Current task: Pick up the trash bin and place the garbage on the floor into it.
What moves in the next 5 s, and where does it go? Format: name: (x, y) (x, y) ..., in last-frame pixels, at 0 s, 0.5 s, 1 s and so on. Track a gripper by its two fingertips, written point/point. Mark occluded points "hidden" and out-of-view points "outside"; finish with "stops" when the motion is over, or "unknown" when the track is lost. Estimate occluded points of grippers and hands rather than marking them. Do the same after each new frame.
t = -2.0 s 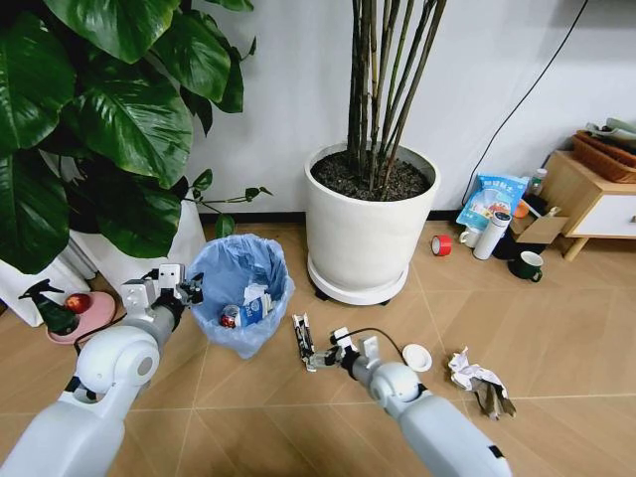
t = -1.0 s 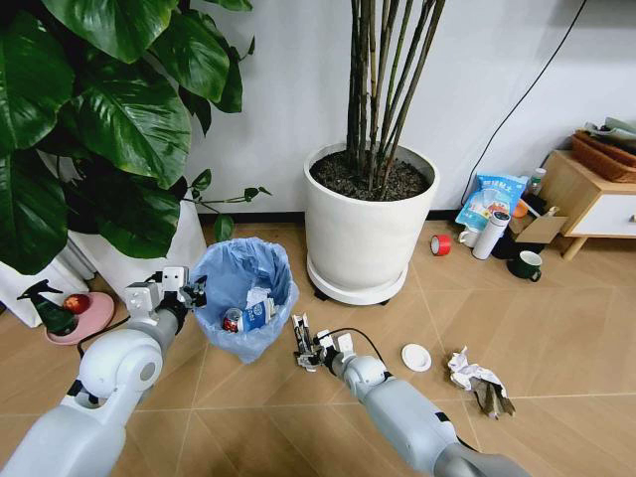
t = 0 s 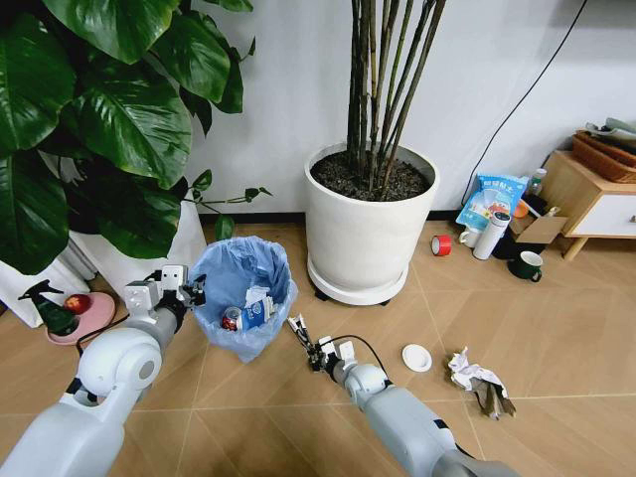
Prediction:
trash bin with blue liner: (243, 298) (240, 305) (243, 310) (256, 311) (257, 308) stops
long black-and-white package: (305, 341) (311, 292) (301, 259) (267, 251) (249, 285) (240, 301) stops
robot's left gripper: (204, 278)/(204, 278) (199, 285)/(200, 285) (210, 293)/(210, 293) (225, 290)/(226, 290) (224, 287)/(224, 287) (218, 285)/(218, 285) stops
robot's right gripper: (309, 353)/(309, 353) (315, 310)/(315, 310) (311, 247)/(311, 247) (270, 256)/(270, 256) (272, 262)/(254, 274) (319, 243)/(286, 256) (420, 302)/(388, 303) (434, 334)/(405, 332) (444, 351)/(415, 349) (436, 359)/(409, 356) (425, 360)/(413, 358)

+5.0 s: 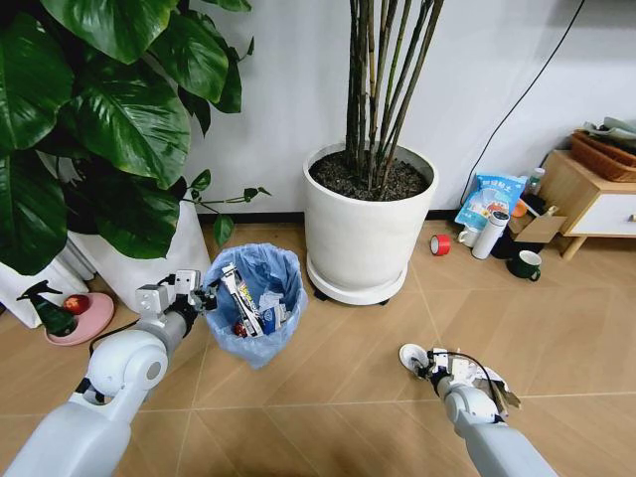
trash bin with blue liner: (254, 304) (253, 303) (253, 308) (258, 316) (286, 322) (281, 318) (276, 313) (273, 310) stops
long black-and-white package: (242, 300) (241, 299) (240, 305) (246, 313) (273, 318) (268, 314) (263, 310) (259, 307) stops
white round lid: (414, 358) (410, 361) (412, 332) (393, 278) (306, 270) (298, 282) (289, 293) (283, 302) (285, 300) stops
robot's left gripper: (218, 283)/(218, 283) (218, 281)/(218, 281) (216, 287)/(216, 287) (223, 294)/(224, 294) (252, 297)/(252, 297) (249, 292)/(249, 292) (236, 292)/(237, 292) (237, 287)/(237, 287) stops
robot's right gripper: (425, 360)/(413, 358) (420, 360)/(420, 360) (422, 330)/(422, 330) (404, 272)/(404, 272) (318, 260)/(318, 260) (310, 271)/(296, 278) (389, 248)/(357, 256) (487, 318)/(453, 320) (486, 357)/(457, 360) (489, 376)/(460, 378) (481, 379)/(466, 380)

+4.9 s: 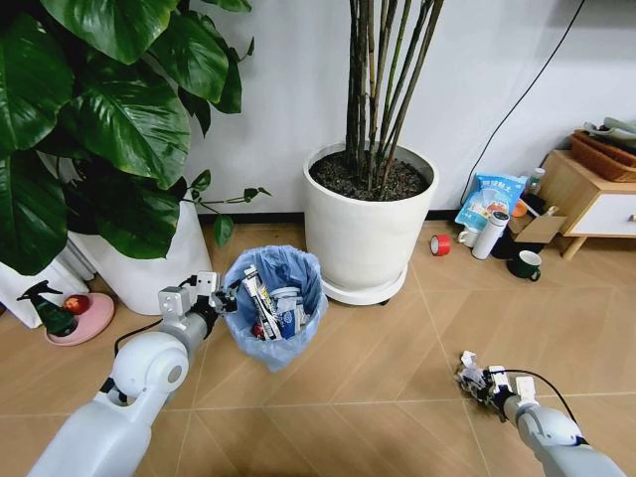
trash bin with blue liner: (275, 306) (275, 307) (282, 312) (289, 317) (288, 315) (281, 309) (275, 311) (274, 310) (276, 312) (279, 315) (281, 317)
long black-and-white package: (262, 303) (262, 304) (269, 309) (276, 313) (275, 314) (268, 309) (262, 313) (262, 312) (264, 314) (267, 317) (269, 320)
white round lid: (286, 297) (286, 298) (293, 303) (300, 307) hidden hidden hidden hidden hidden hidden hidden
crumpled white and brown paper: (482, 385) (474, 368) (400, 322) (327, 276) (288, 279) (279, 292) (274, 301) (275, 301) (276, 303) (279, 306) (282, 309)
light blue face mask: hidden hidden hidden hidden hidden hidden hidden hidden (462, 449) (456, 437) (450, 425)
robot's left gripper: (239, 284)/(239, 284) (238, 285)/(238, 285) (242, 291)/(242, 291) (254, 294)/(254, 294) (253, 291)/(254, 291) (249, 286)/(249, 286) (238, 288)/(238, 288) (239, 288)/(239, 288) (239, 289)/(239, 289) (242, 293)/(243, 293) (244, 293)/(245, 293)
robot's right gripper: (483, 379)/(465, 379) (467, 362)/(467, 362) (416, 270)/(416, 270) (315, 245)/(315, 245) (297, 265)/(289, 270) (331, 243)/(305, 254) (421, 262)/(385, 272) (463, 293)/(425, 299) (471, 307)/(432, 312) (473, 374)/(438, 373) (462, 416)/(429, 412)

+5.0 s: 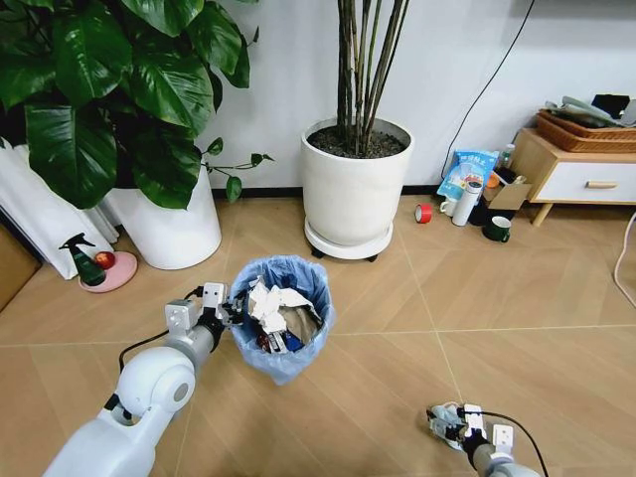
light blue face mask: (450, 425) (452, 405) (454, 385) (456, 365) (366, 252) (279, 293) (296, 318) (293, 325) (293, 328) (293, 331) (291, 333)
robot's right gripper: (462, 416)/(429, 412) (457, 418)/(432, 414) (450, 418)/(444, 417) (452, 361)/(452, 361) (356, 248)/(356, 248) (284, 287)/(277, 290) (297, 276)/(274, 290) (375, 249)/(340, 261) (449, 284)/(408, 289) (465, 297)/(423, 300) (462, 304)/(419, 307)

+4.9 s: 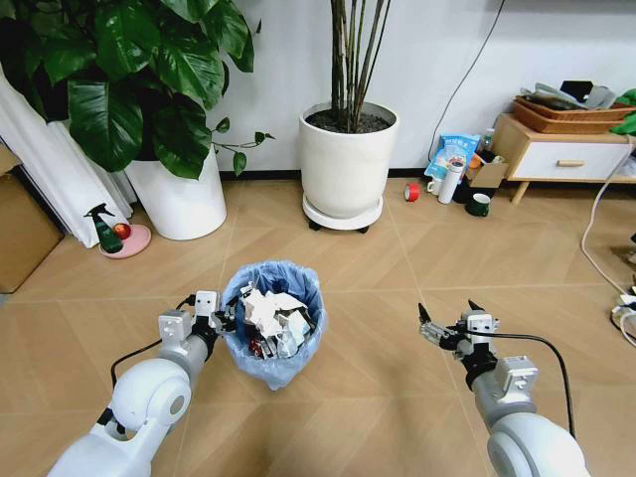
trash bin with blue liner: (274, 323) (273, 323) (272, 322) (272, 320) (271, 320) (270, 320) (270, 321) (267, 320) (258, 319) (247, 323) (240, 333)
long black-and-white package: (259, 323) (258, 323) (258, 321) (257, 319) (256, 319) (255, 319) (255, 320) (252, 320) (244, 320) (234, 324) (227, 334)
crumpled white and brown paper: (273, 313) (272, 313) (271, 312) (271, 310) (270, 310) (270, 310) (270, 311) (268, 311) (260, 309) (249, 311) (244, 321)
light blue face mask: (291, 333) (290, 334) (289, 332) (289, 330) (288, 329) (288, 329) (288, 330) (286, 328) (278, 324) (268, 323) (262, 326)
robot's left gripper: (236, 301)/(236, 301) (235, 299)/(235, 300) (234, 298)/(234, 298) (233, 297)/(233, 297) (233, 297)/(233, 297) (233, 299)/(233, 299) (233, 298)/(233, 298) (233, 298)/(234, 298) (214, 303)/(214, 303) (211, 311)/(211, 311) (200, 325)/(200, 325)

